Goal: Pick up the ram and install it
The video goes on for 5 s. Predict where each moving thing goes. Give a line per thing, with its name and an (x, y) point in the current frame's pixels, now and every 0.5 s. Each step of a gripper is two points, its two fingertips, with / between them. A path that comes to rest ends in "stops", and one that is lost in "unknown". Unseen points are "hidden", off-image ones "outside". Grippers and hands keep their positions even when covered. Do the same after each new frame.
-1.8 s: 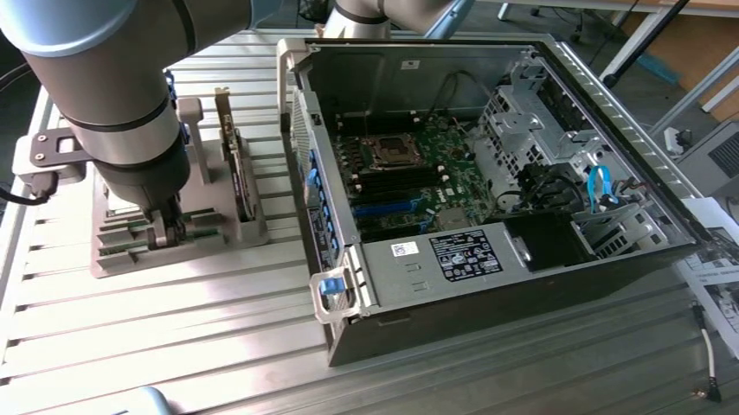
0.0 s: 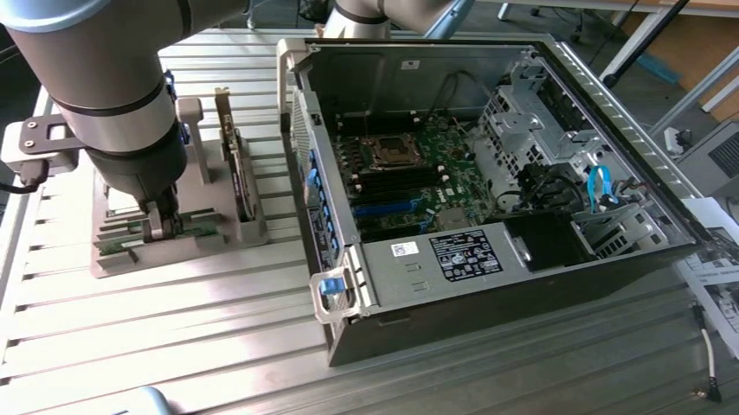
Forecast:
green RAM stick: (157, 236) (156, 233) (154, 231) (152, 228) (150, 225) (148, 222) (146, 219) (143, 215) (141, 212) (139, 209) (136, 205)
black robot gripper: (169, 236)/(167, 229) (167, 233)/(166, 227) (166, 230)/(165, 224) (164, 227)/(163, 221) (162, 223)/(161, 218) (159, 220)/(158, 214) (158, 217)/(157, 211) (156, 213)/(155, 207) (155, 209)/(154, 203) (154, 205)/(152, 199) (152, 201)/(151, 196)

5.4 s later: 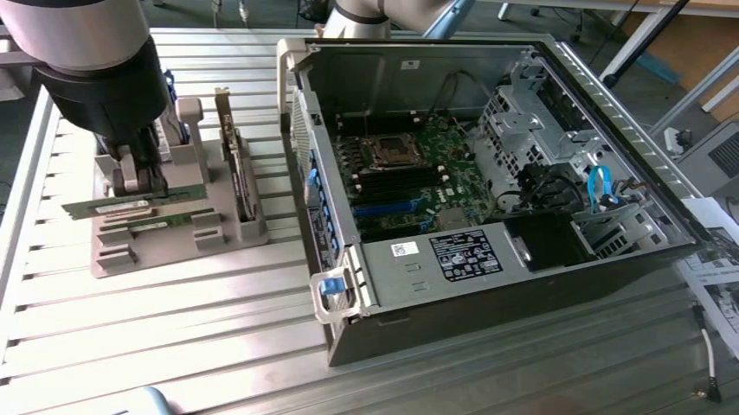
green RAM stick: (134, 202) (132, 197) (129, 193) (127, 189) (124, 185) (121, 180) (118, 175) (115, 170) (111, 165) (108, 159) (104, 153)
black robot gripper: (151, 198)/(150, 193) (150, 193)/(149, 188) (149, 189)/(148, 183) (148, 184)/(147, 178) (146, 179)/(144, 173) (143, 174)/(142, 169) (141, 170)/(139, 164) (138, 165)/(137, 159) (135, 158)/(134, 153) (133, 152)/(132, 146) (130, 146)/(129, 140)

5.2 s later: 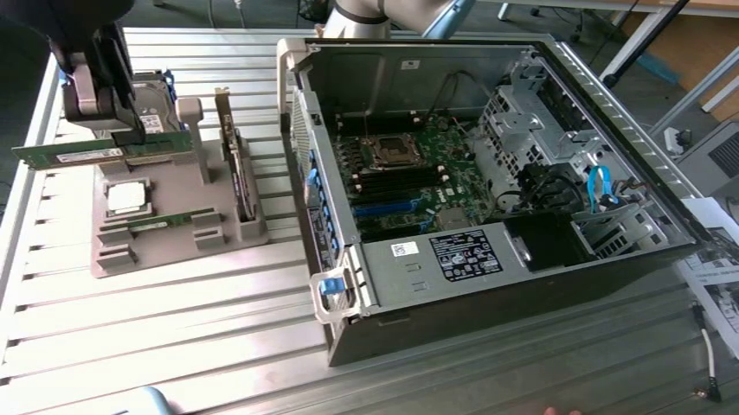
green RAM stick: (103, 151) (99, 145) (97, 142) (98, 142) (101, 141) (104, 141) (109, 140) (116, 139) (122, 139) (131, 139) (139, 138)
black robot gripper: (129, 143)/(128, 137) (126, 137)/(126, 131) (125, 134)/(125, 128) (125, 134)/(125, 128) (128, 134)/(128, 128) (131, 133)/(131, 127) (135, 133)/(135, 127) (141, 133)/(141, 127) (148, 133)/(147, 127) (156, 132)/(155, 126) (165, 131)/(164, 125)

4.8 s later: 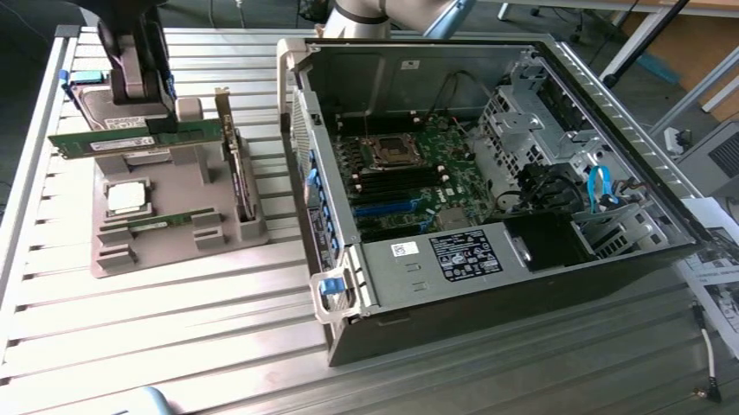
green RAM stick: (136, 138) (144, 138) (152, 137) (161, 137) (170, 136) (179, 135) (189, 135) (198, 134) (208, 134) (218, 133) (228, 133)
black robot gripper: (162, 131)/(161, 126) (170, 131)/(168, 125) (178, 131)/(176, 125) (186, 130)/(185, 124) (195, 129)/(194, 123) (205, 128)/(203, 123) (214, 128)/(213, 122) (224, 127)/(222, 122) (233, 127)/(232, 121) (243, 127)/(242, 121) (253, 126)/(252, 120)

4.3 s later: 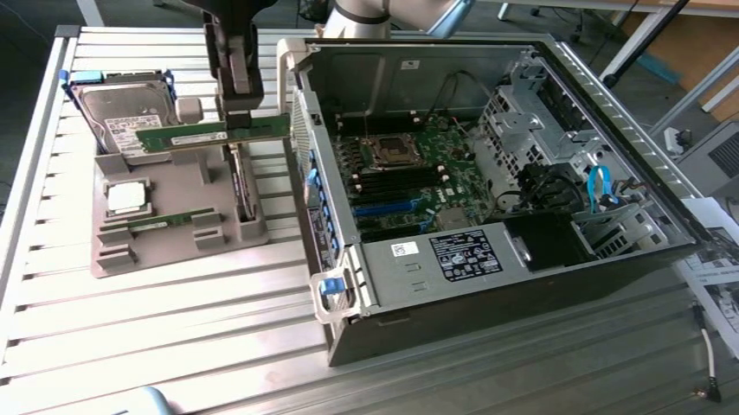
green RAM stick: (214, 134) (224, 133) (234, 132) (244, 132) (255, 131) (265, 130) (276, 129) (288, 129) (300, 129) (312, 128) (324, 128)
black robot gripper: (239, 127)/(238, 121) (249, 126)/(248, 120) (259, 125)/(258, 120) (270, 125)/(268, 119) (280, 124)/(279, 118) (290, 124)/(289, 118) (301, 123)/(300, 118) (312, 123)/(311, 117) (324, 122)/(322, 116) (336, 121)/(334, 116) (347, 121)/(345, 115)

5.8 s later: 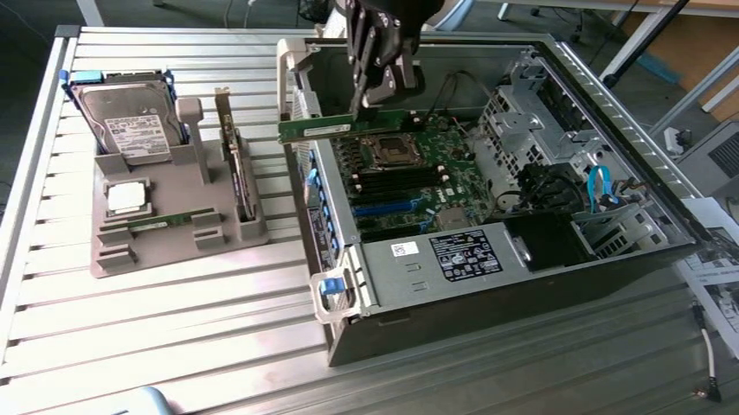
green RAM stick: (342, 127) (349, 126) (362, 125) (373, 124) (382, 124) (394, 124) (402, 123) (410, 123) (419, 123) stops
black robot gripper: (365, 120)/(363, 114) (373, 120)/(369, 114) (385, 119)/(381, 113) (395, 119)/(391, 113) (404, 118)/(401, 112) (416, 118)/(412, 112) (423, 116)/(419, 111) (432, 116)/(429, 111) (441, 116)/(438, 111) stops

